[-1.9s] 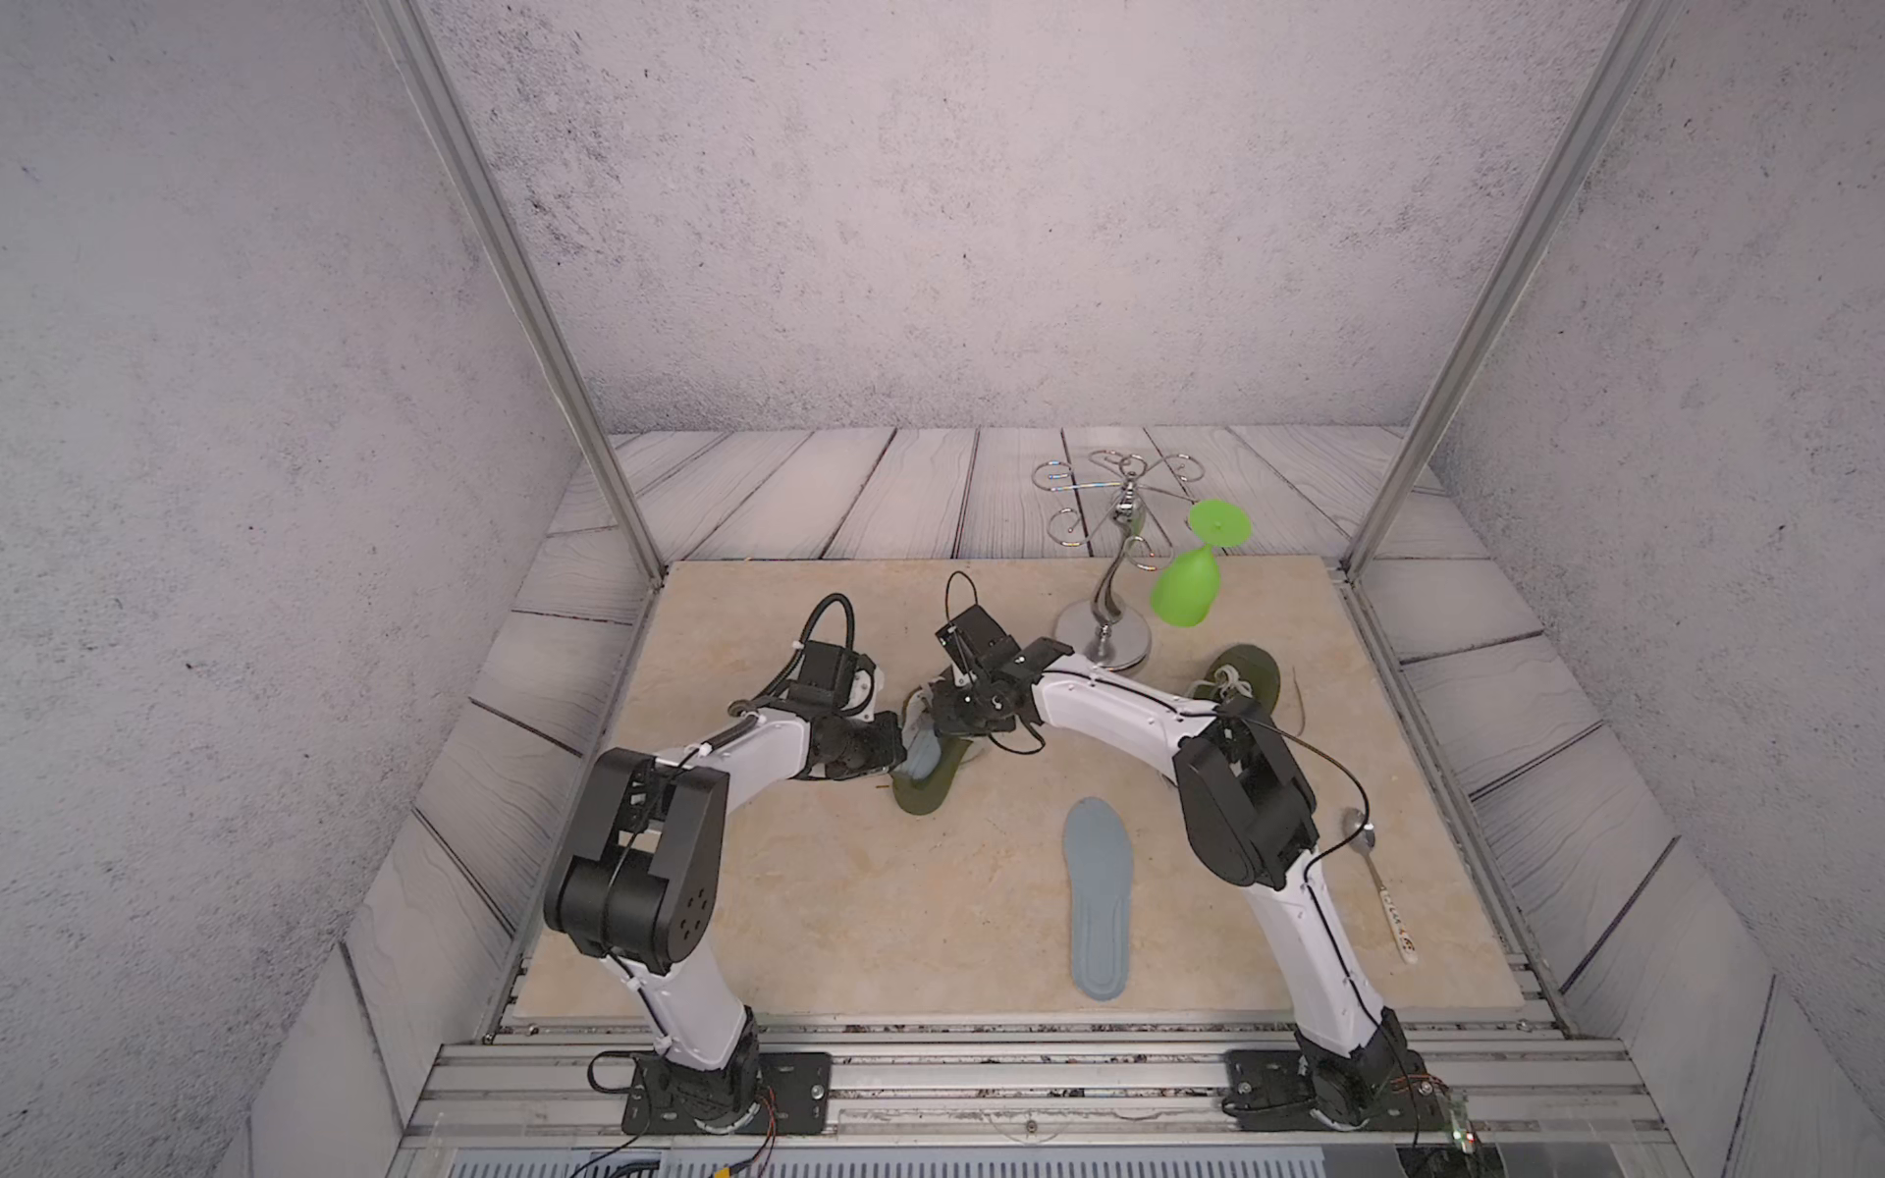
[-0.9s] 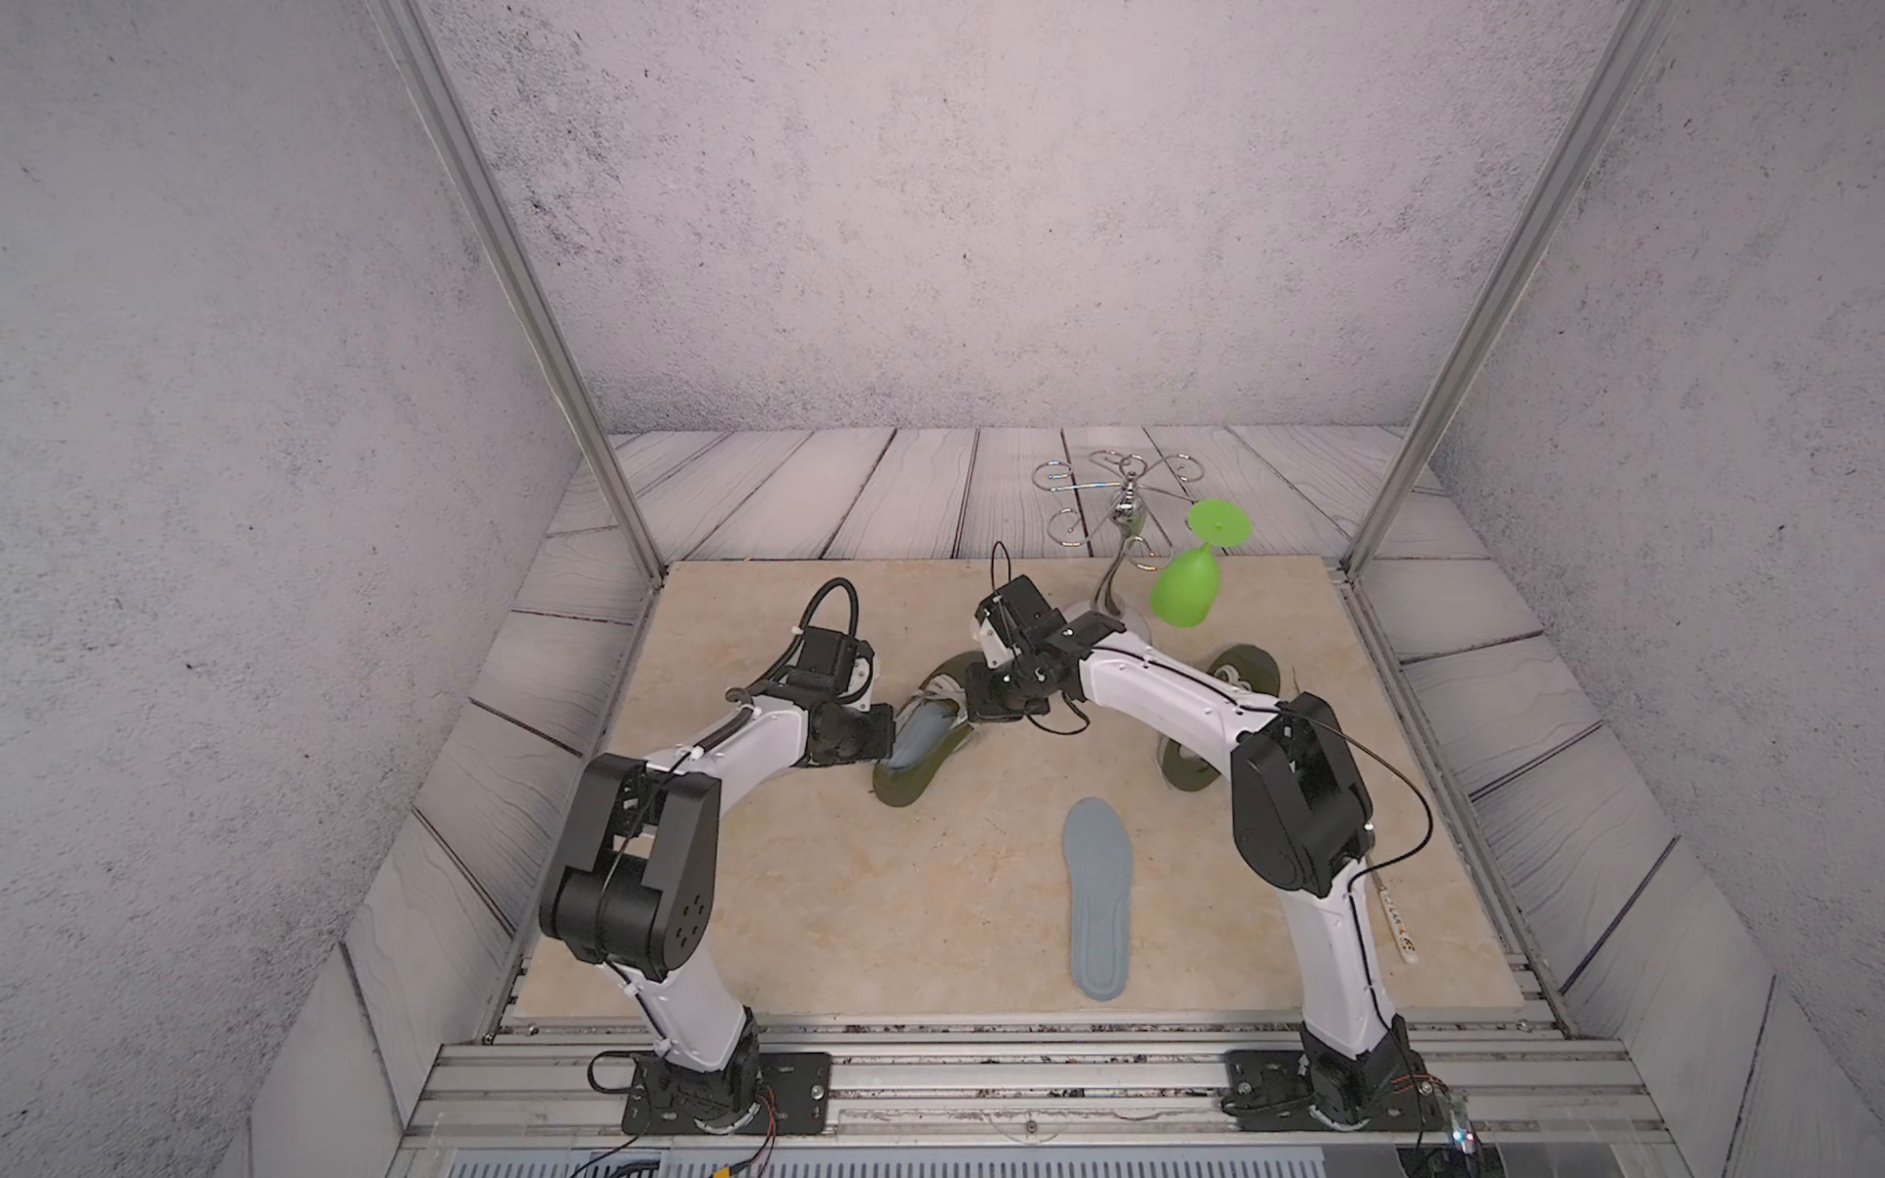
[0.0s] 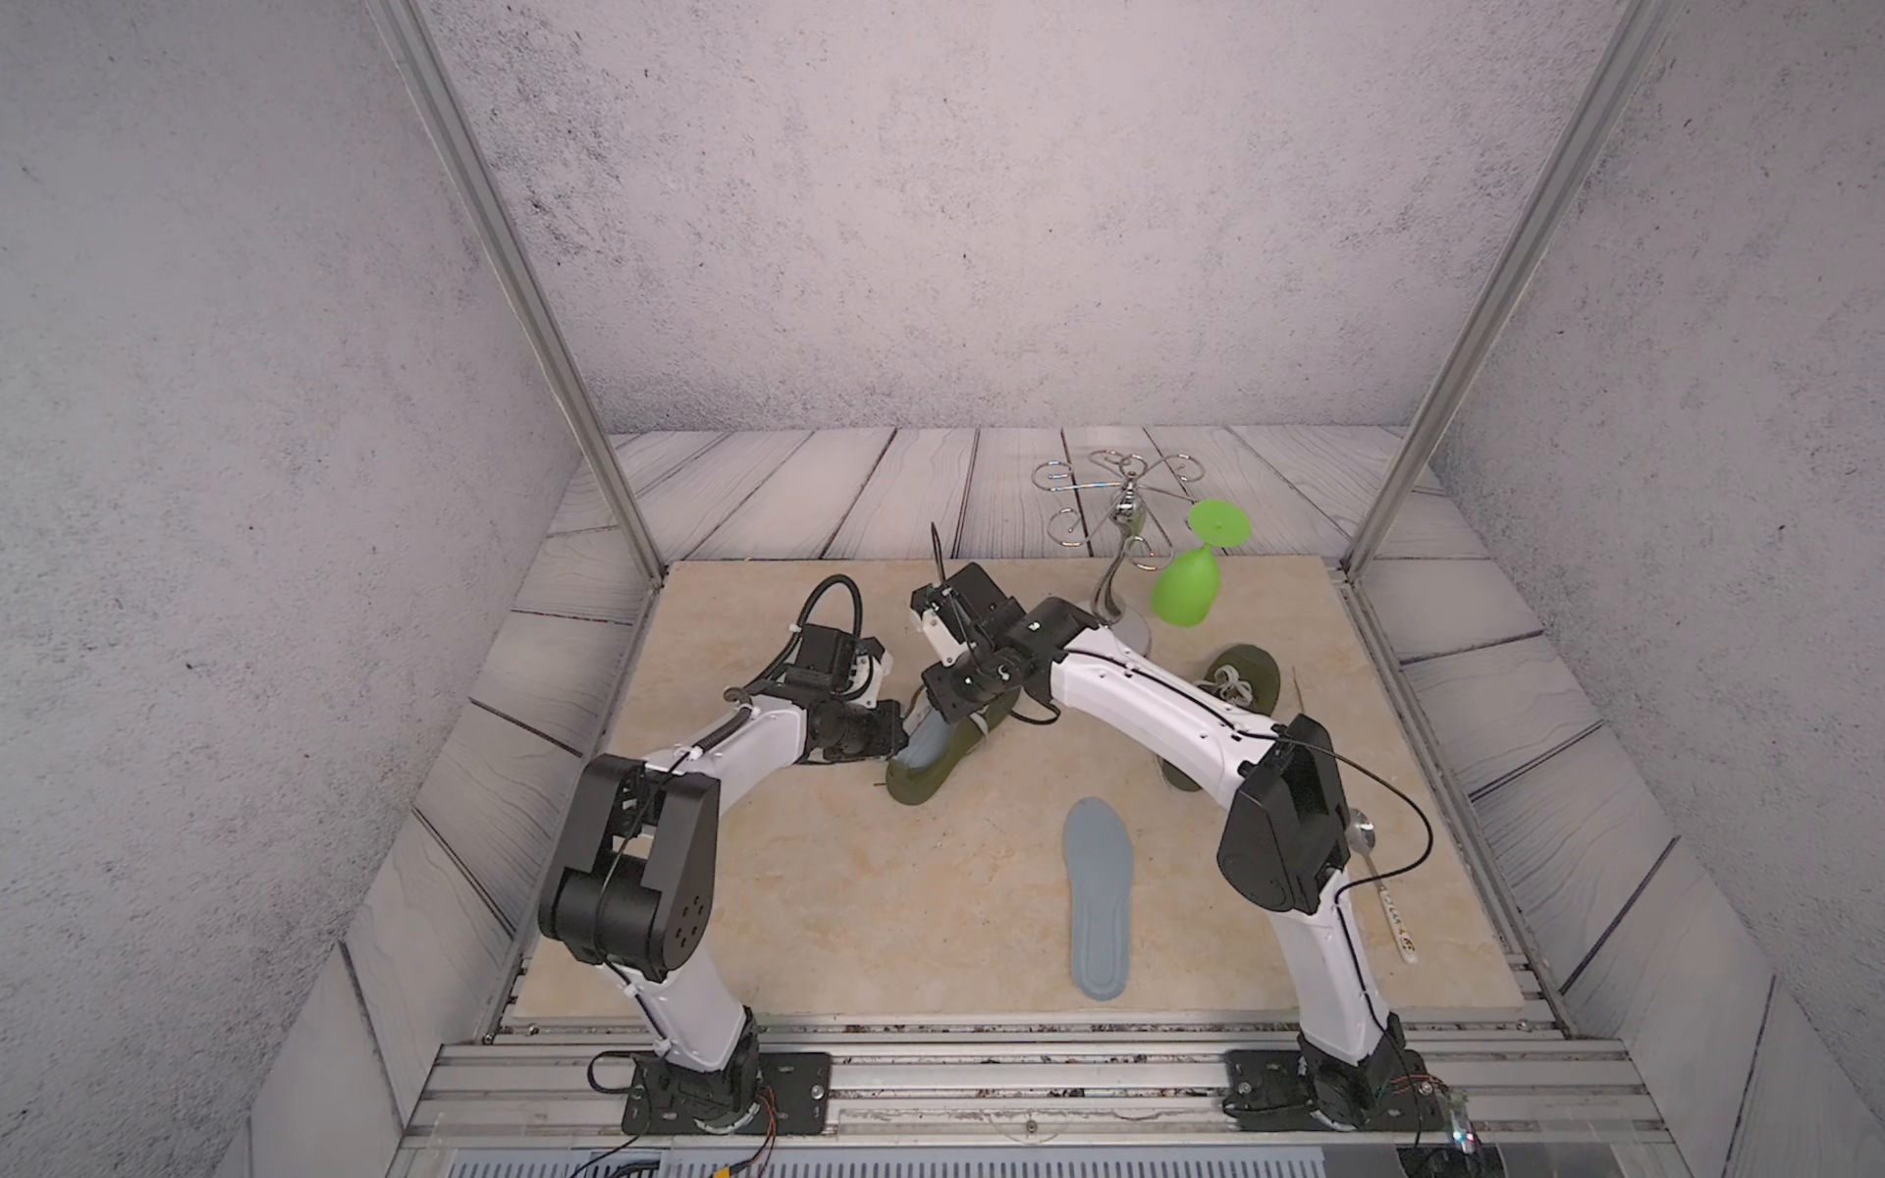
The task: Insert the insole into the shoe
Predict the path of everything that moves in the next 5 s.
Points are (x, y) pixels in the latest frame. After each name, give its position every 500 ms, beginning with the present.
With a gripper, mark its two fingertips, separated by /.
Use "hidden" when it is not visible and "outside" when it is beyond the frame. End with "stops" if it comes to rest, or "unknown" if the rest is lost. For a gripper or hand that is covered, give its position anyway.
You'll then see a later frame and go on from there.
olive green shoe: (951, 736) (951, 736) (951, 736) (951, 736) (951, 737) (951, 739) (952, 739) (953, 736) (937, 708) (908, 663) (910, 663)
light blue insole: (939, 724) (939, 724) (939, 724) (939, 724) (939, 725) (939, 727) (940, 727) (942, 725) (929, 702) (901, 663) (901, 663)
robot's left gripper: (904, 740)/(905, 740) (905, 741)/(906, 741) (905, 740)/(906, 740) (906, 741)/(907, 740) (907, 739)/(908, 739) (910, 743)/(912, 742) (910, 745)/(912, 745) (910, 743)/(912, 743) (891, 712)/(893, 712) (872, 687)/(873, 686) (849, 661)/(873, 648)
robot's right gripper: (934, 698)/(954, 687) (926, 710)/(946, 697) (931, 706)/(950, 692) (946, 698)/(959, 688) (951, 695)/(952, 695) (954, 724)/(955, 723) (938, 732)/(955, 722) (941, 707)/(965, 694) (960, 687)/(986, 675) (1017, 707)/(1046, 695) (1136, 725)/(1175, 724)

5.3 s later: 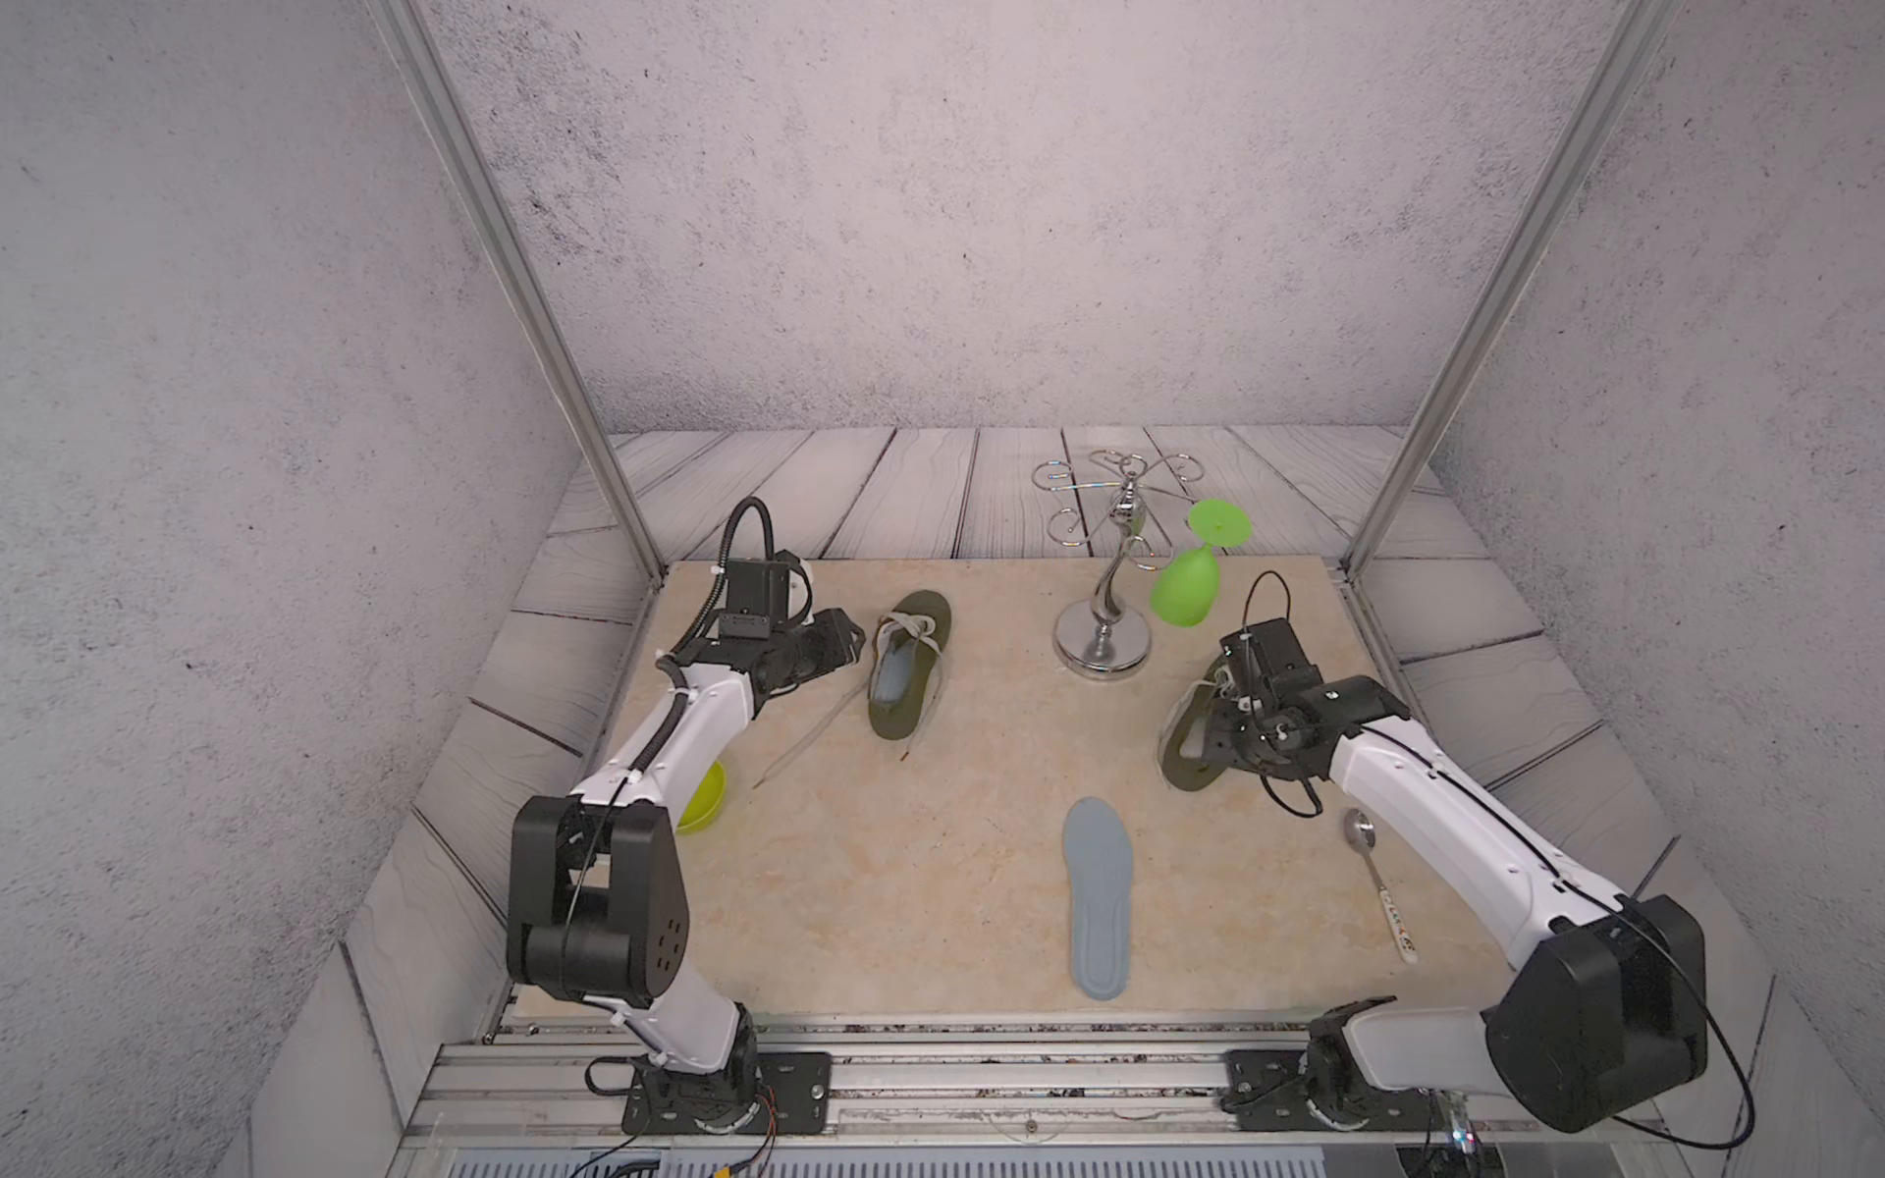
olive green shoe: (1219, 716) (1219, 716) (1219, 716) (1219, 716) (1231, 722) (1161, 723) (1092, 725) (1022, 727) (1016, 736) (1009, 744) (1004, 751)
robot's left gripper: (835, 647)/(863, 636) (873, 688)/(902, 681) (883, 696)/(911, 690) (886, 697)/(915, 691) (898, 695)/(926, 690) (917, 705)/(944, 700) (913, 706)/(941, 701) (878, 712)/(907, 706) (899, 745)/(927, 739) (963, 735)/(991, 735) (973, 733)/(1000, 733)
robot's right gripper: (1214, 741)/(1257, 751) (1232, 716)/(1264, 725) (1213, 722)/(1244, 731) (1229, 730)/(1231, 730) (1254, 707)/(1256, 707) (1254, 715)/(1255, 715) (1177, 722)/(1178, 722) (1042, 705)/(1044, 705) (1019, 732)/(1020, 731) stops

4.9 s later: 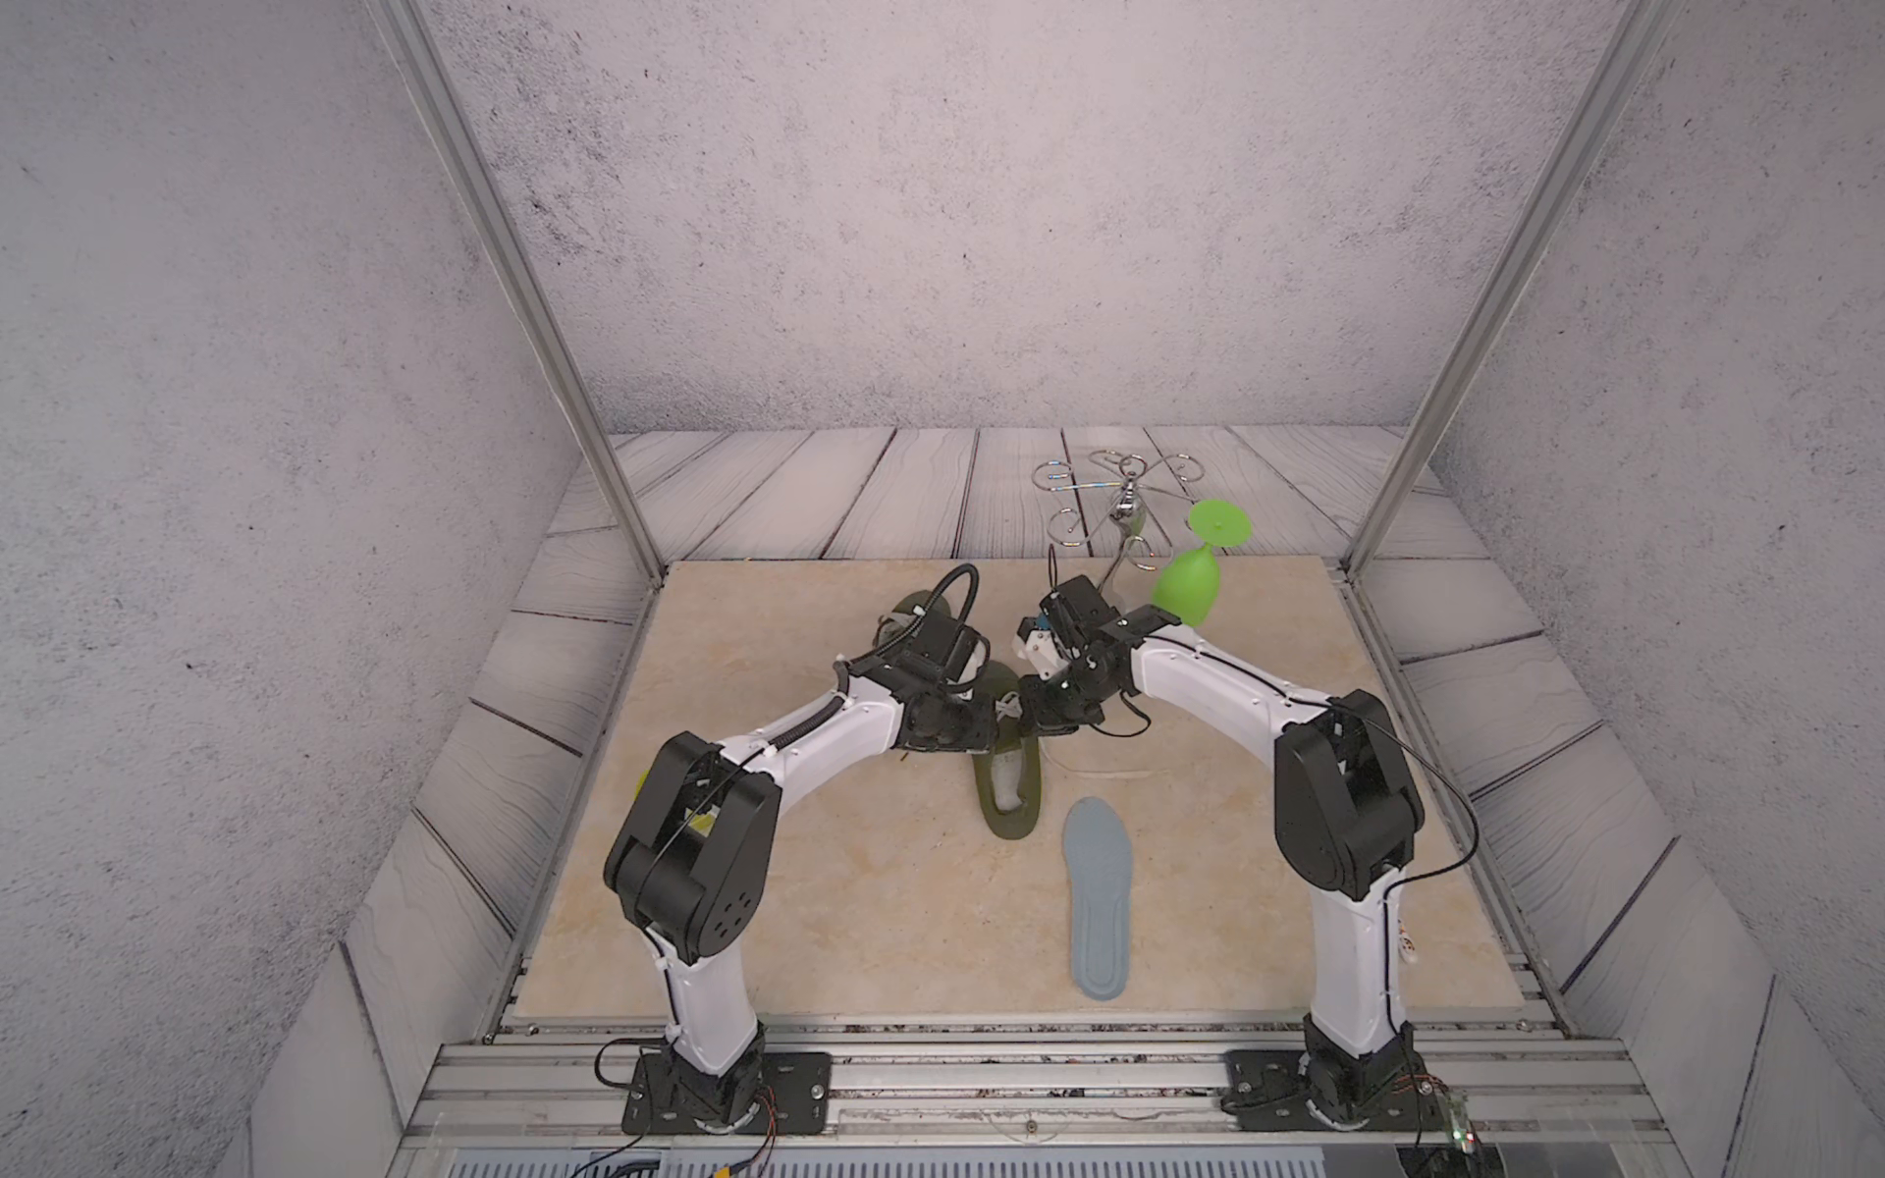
robot's left gripper: (969, 734)/(997, 734) (973, 735)/(999, 736) (982, 734)/(994, 734) (980, 728)/(982, 728) (975, 742)/(977, 742) (968, 741)/(971, 741) (960, 739)/(977, 737) (945, 723)/(968, 720) (938, 785)/(961, 784) (949, 794)/(972, 792) (955, 798)/(978, 797)
robot's right gripper: (1018, 733)/(1019, 733) (1016, 734)/(1017, 734) (1017, 734)/(1018, 734) (1033, 733)/(1034, 733) (1048, 732)/(1050, 732) (1050, 728)/(1060, 723) (1067, 720)/(1121, 710) (1147, 850)/(1193, 851) (1119, 887)/(1151, 893) (1109, 893)/(1135, 899) (1115, 894)/(1117, 895)

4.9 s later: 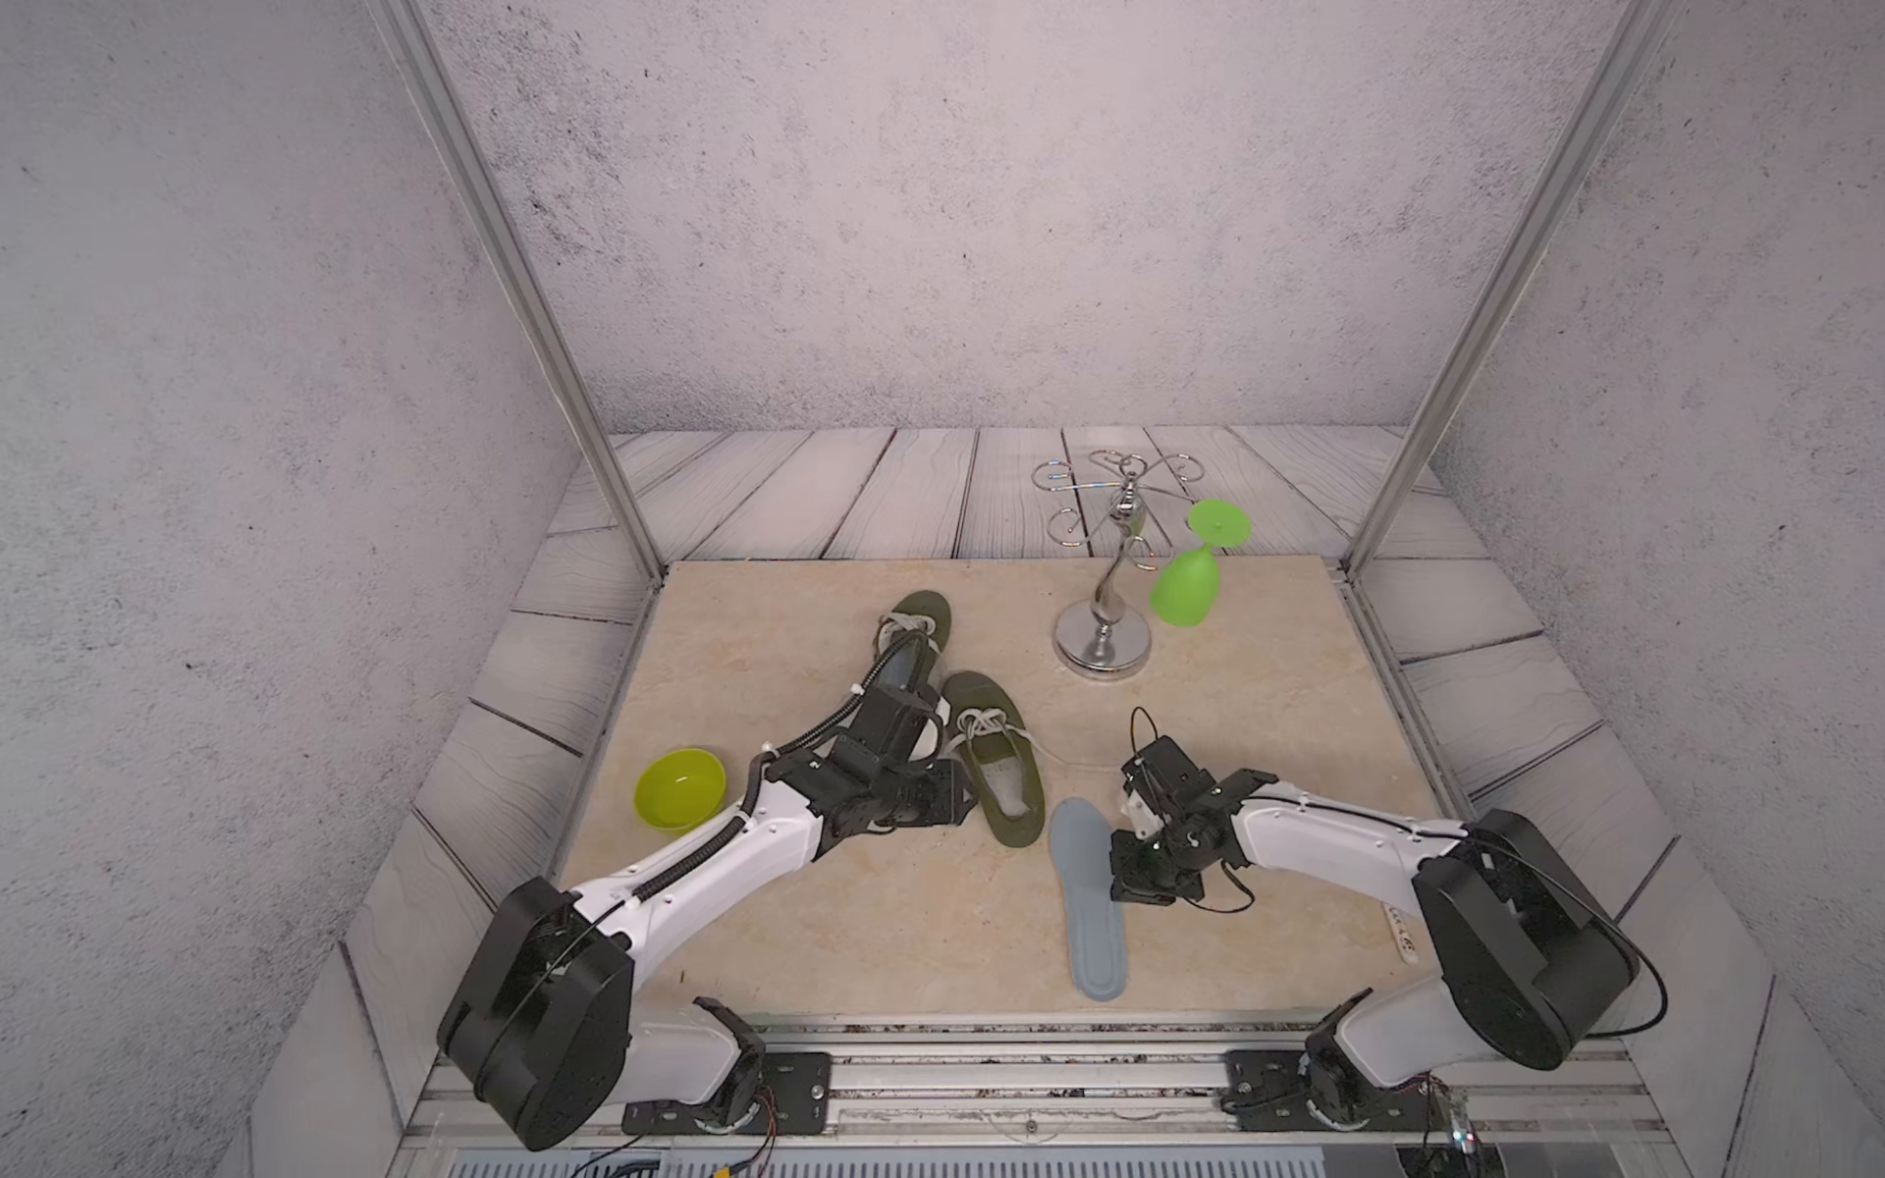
light blue insole: (1090, 895) (1087, 833) (1070, 797) (1062, 769) (1076, 743) (1091, 723) (1093, 722) (1095, 722) (1107, 725) (1153, 744) (1176, 743)
robot's left gripper: (953, 797)/(976, 796) (985, 798)/(1007, 794) (1029, 752)/(1050, 747) (1044, 740)/(1046, 740) (1045, 736)/(1046, 734) (1058, 705)/(1058, 703) (1057, 707)/(1057, 705) (1057, 707)/(1057, 705) (1060, 712)/(1068, 690) (985, 673)/(1005, 669) (989, 739)/(999, 750)
robot's right gripper: (1114, 896)/(1119, 897) (1116, 831)/(1117, 831) (1099, 776)/(1100, 777) (1070, 760)/(1109, 763) (1087, 723)/(1152, 692) (1086, 730)/(1149, 690) (1077, 758)/(1142, 722) (1094, 760)/(1131, 740) (1110, 759)/(1138, 743) (1159, 785)/(1188, 773) (1182, 789)/(1212, 780)

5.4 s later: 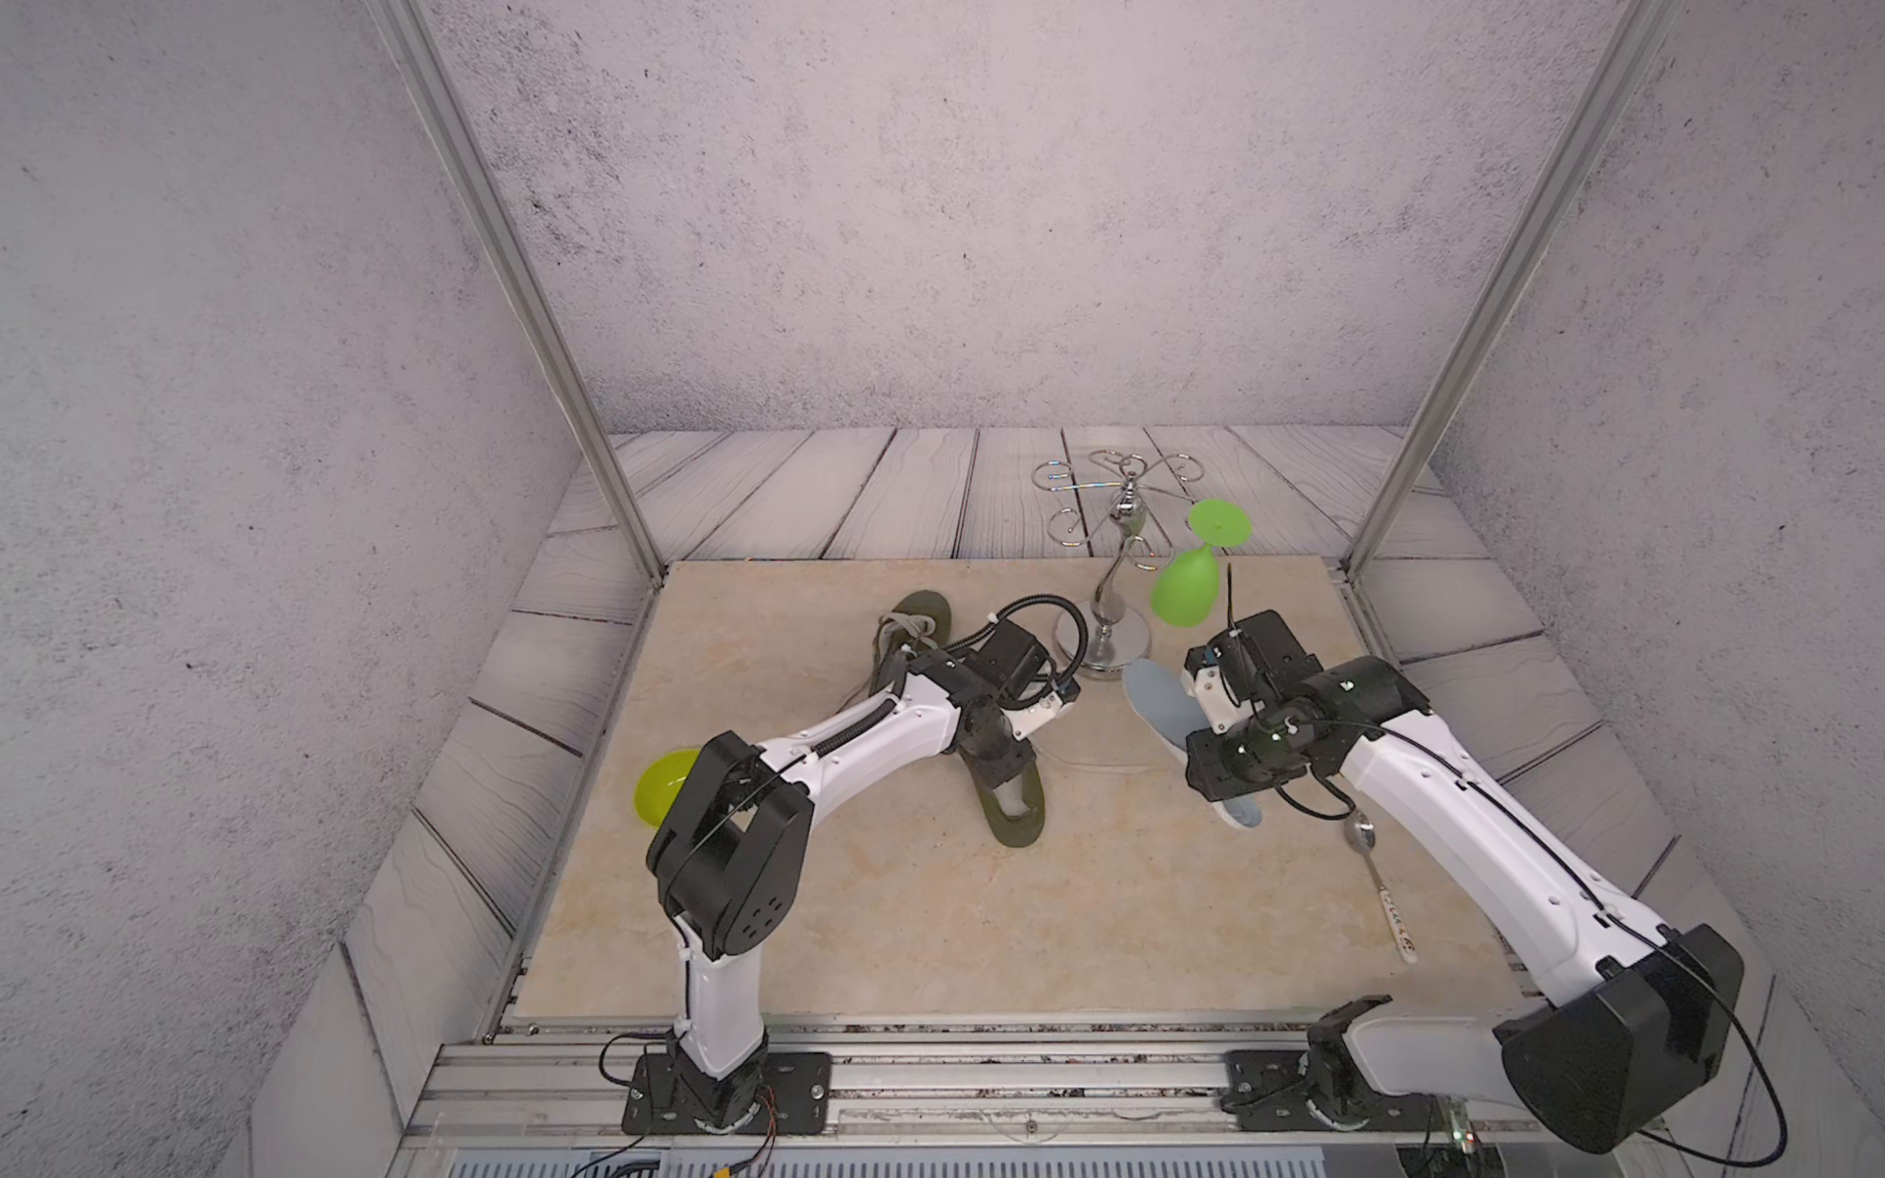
olive green shoe: (995, 757) (995, 757) (995, 757) (995, 756) (995, 754) (995, 751) (997, 757) (998, 763) (1007, 770) (1026, 779) (1027, 780)
light blue insole: (1190, 739) (1193, 740) (1193, 741) (1193, 742) (1193, 742) (1196, 742) (1189, 748) (1181, 754) (1161, 773) (1126, 798) (1102, 809)
robot's left gripper: (1001, 748)/(1010, 763) (994, 744)/(1004, 763) (985, 742)/(995, 759) (990, 744)/(1002, 763) (982, 743)/(993, 764) (978, 735)/(988, 755) (982, 736)/(983, 738) (992, 722)/(993, 724) (1002, 730)/(1004, 731) (1019, 734)/(1021, 735) (1018, 736)/(1020, 736)
robot's right gripper: (1193, 780)/(1223, 772) (1197, 782)/(1227, 775) (1195, 783)/(1224, 776) (1195, 783)/(1224, 776) (1196, 783)/(1224, 776) (1197, 782)/(1226, 776) (1198, 782)/(1227, 776) (1192, 786)/(1217, 780) (1171, 817)/(1193, 809) (1137, 841)/(1158, 831) (1111, 850)/(1130, 843)

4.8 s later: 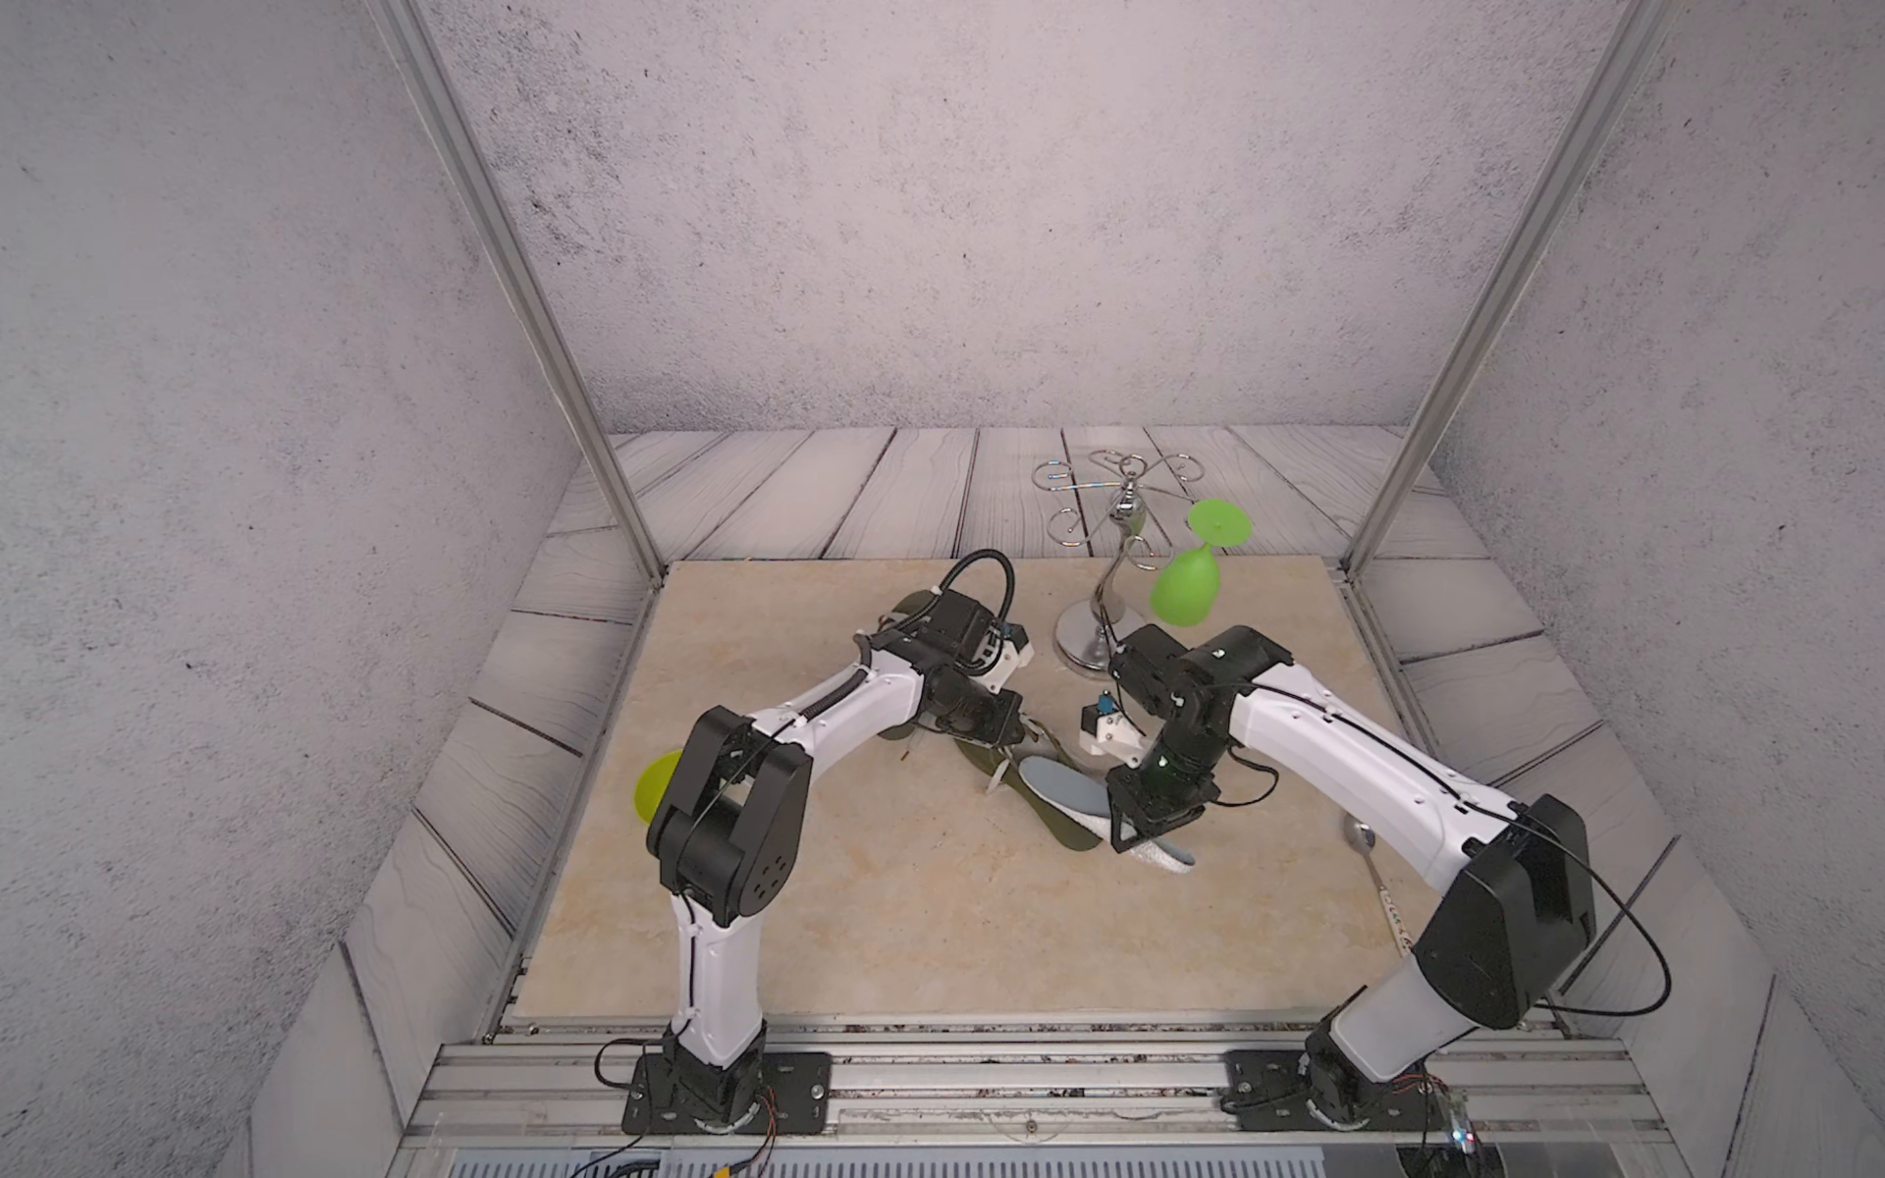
olive green shoe: (1028, 780) (1025, 780) (1036, 774) (1041, 763) (1045, 755) stops
light blue insole: (1104, 810) (1099, 807) (1092, 784) (1086, 764) (1081, 754) (1073, 749) stops
robot's right gripper: (1117, 847)/(1137, 839) (1110, 846)/(1129, 840) (1105, 809)/(1122, 801) (1105, 796)/(1118, 788) (1094, 777)/(1105, 768) (1087, 774)/(1097, 765) (1076, 763)/(1086, 754) (1068, 763)/(1078, 754) (1064, 760)/(1074, 750) (1062, 759)/(1075, 745) (1063, 758)/(1092, 729)

